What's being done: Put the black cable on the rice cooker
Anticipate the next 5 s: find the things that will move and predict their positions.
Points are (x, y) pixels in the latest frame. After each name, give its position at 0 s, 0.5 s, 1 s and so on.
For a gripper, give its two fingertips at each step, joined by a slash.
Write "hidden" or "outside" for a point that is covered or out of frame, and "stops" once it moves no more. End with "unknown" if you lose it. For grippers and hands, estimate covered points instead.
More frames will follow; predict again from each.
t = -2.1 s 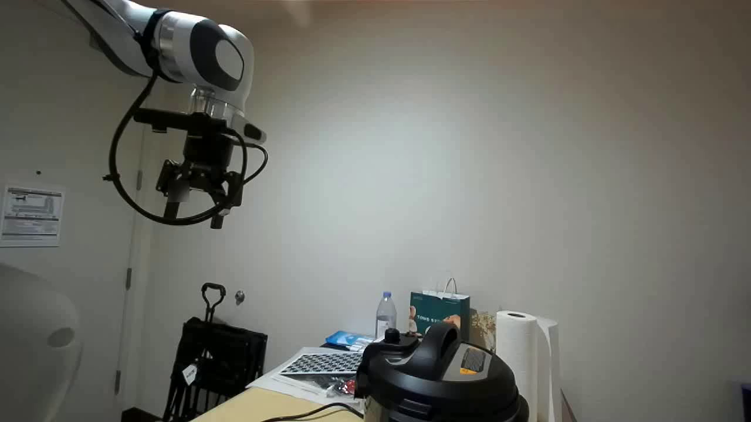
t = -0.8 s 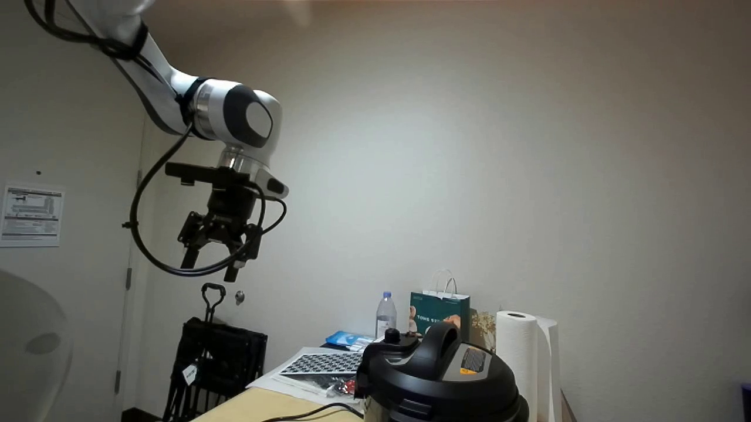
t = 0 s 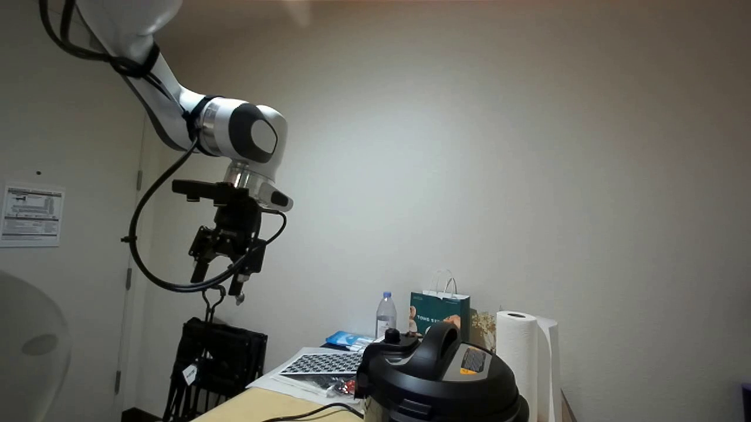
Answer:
gripper: (232, 294)/(198, 284) (251, 341)/(225, 327) (252, 342)/(225, 327) (267, 368)/(244, 351) (286, 392)/(265, 374) (289, 395)/(266, 378) (312, 419)/(286, 404) outside/(288, 410) outside/(303, 415) outside/(305, 420) outside

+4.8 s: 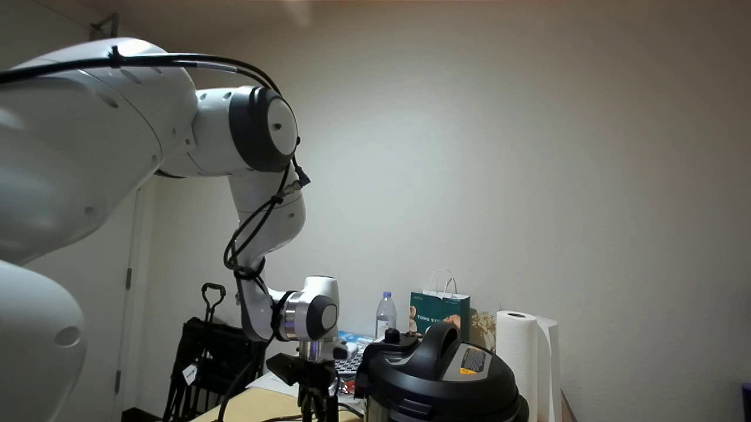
black power cable: (319, 410) (319, 410) (319, 410) (316, 409) (307, 406) (301, 399) (302, 387) (302, 375) (311, 365) (328, 347) (345, 328)
gripper: outside outside outside outside (324, 400)/(319, 397) (323, 395)/(318, 392) (335, 377)/(331, 374) (372, 331)/(370, 330) (372, 330)/(370, 329) (398, 291)/(401, 291) (402, 282)/(410, 282)

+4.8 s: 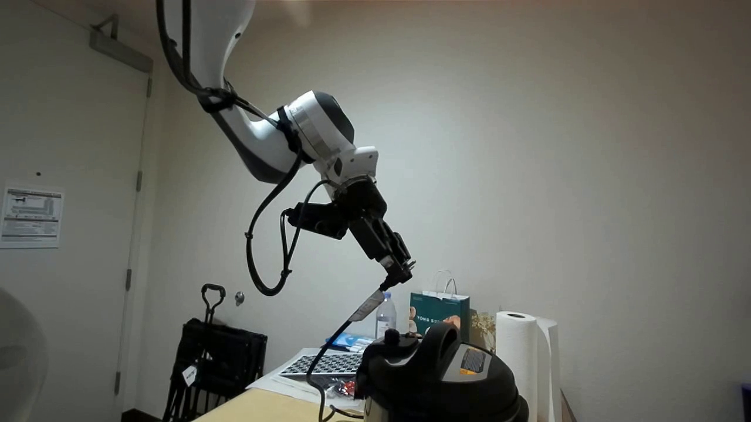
black power cable: (341, 329) (351, 325) (381, 322) (417, 319) (452, 316) (465, 318) (510, 340) (518, 349) (496, 351) (479, 351) (438, 351)
gripper: (403, 279)/(410, 280) (405, 280)/(413, 280) (471, 265)/(474, 264) (470, 265)/(474, 264) (550, 261)/(547, 259) (571, 263)/(566, 262) (675, 307)/(667, 304) (693, 329)/(684, 325) (632, 319)/(621, 314) (600, 321)/(589, 317) (525, 327)/(516, 321)

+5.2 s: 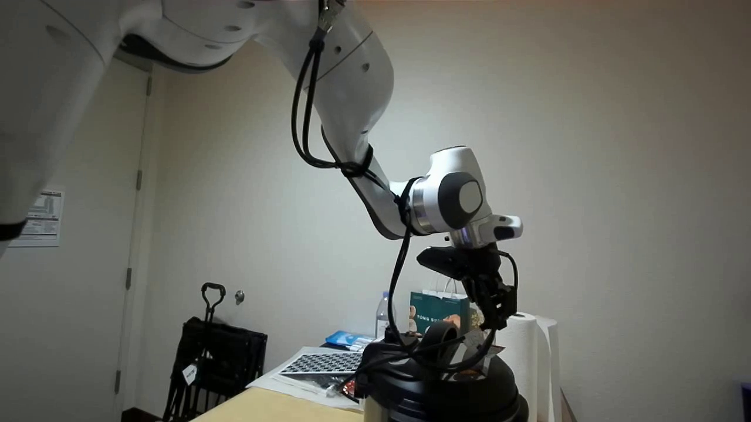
black power cable: (415, 351) (463, 332) (511, 314) (546, 335) (534, 329) (486, 294) (466, 308) (451, 320) (450, 325) (450, 331) (449, 334)
gripper: (503, 329)/(493, 324) (559, 309)/(549, 303) (676, 277)/(663, 270) outside (720, 296)/(709, 286) (625, 223)/(618, 216) (575, 256)/(567, 250) (578, 254)/(570, 248) (581, 270)/(567, 262) (605, 267)/(579, 250) (605, 195)/(580, 180)

